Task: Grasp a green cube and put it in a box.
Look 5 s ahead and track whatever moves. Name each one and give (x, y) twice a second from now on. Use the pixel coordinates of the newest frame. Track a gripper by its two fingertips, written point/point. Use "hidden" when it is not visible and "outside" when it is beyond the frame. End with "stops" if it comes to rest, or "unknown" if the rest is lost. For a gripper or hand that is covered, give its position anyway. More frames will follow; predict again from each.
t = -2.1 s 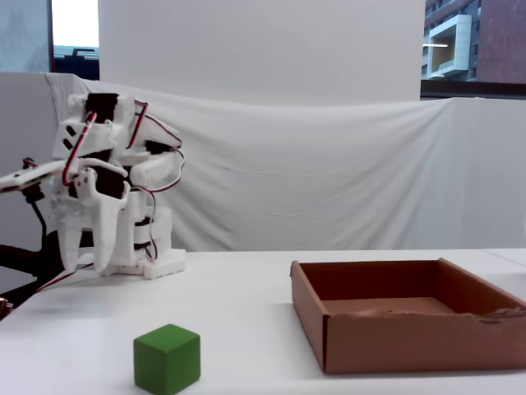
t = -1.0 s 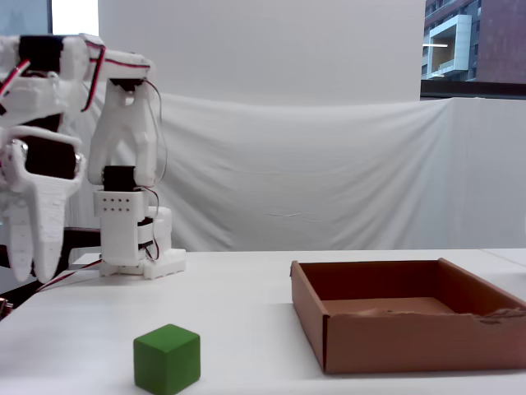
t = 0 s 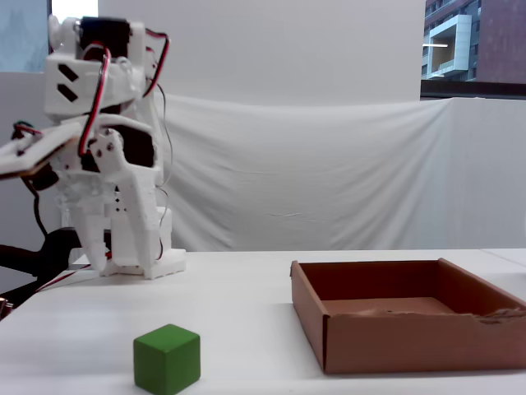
white robot gripper: (100, 271)/(147, 267) (141, 269)/(189, 269) (106, 300)/(155, 302) (104, 319)/(156, 324) (110, 335)/(164, 342) (122, 342)/(176, 350) (131, 347)/(186, 356) (133, 348)/(188, 356) (135, 348)/(190, 356) (134, 349)/(187, 358) (136, 347)/(185, 357)

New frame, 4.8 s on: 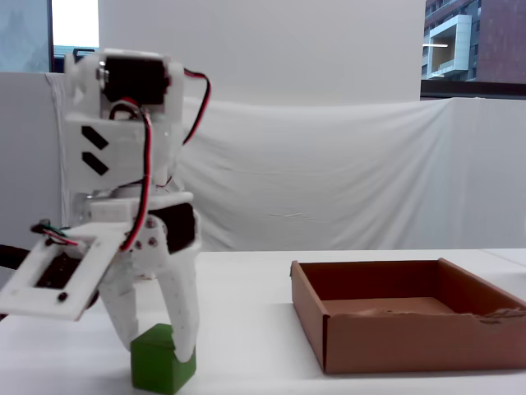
green cube: (164, 358) (168, 349) (190, 321) (254, 266) (299, 242) (322, 244) (325, 260) (333, 273) (334, 284) (334, 292) (334, 293)
white robot gripper: (134, 351)/(182, 360) (139, 342)/(188, 352) (161, 315)/(212, 321) (229, 262)/(278, 261) (279, 242)/(321, 235) (304, 243)/(343, 237) (310, 259)/(347, 254) (319, 272)/(356, 268) (321, 283)/(356, 279) (316, 281)/(355, 277) (247, 268)/(286, 263)

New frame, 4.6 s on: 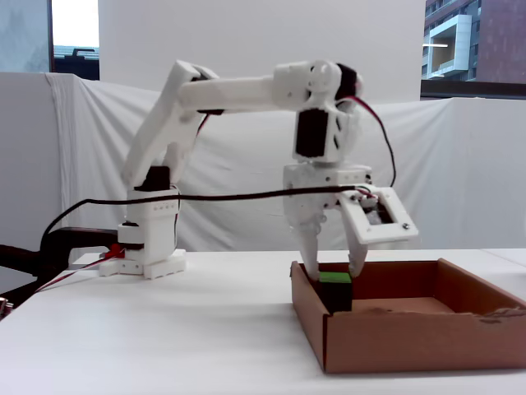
white robot gripper: (315, 280)/(354, 276) (230, 265)/(269, 259) (145, 251)/(184, 242) (86, 251)/(118, 242) (64, 272)/(81, 269) (55, 280)/(67, 278) stops

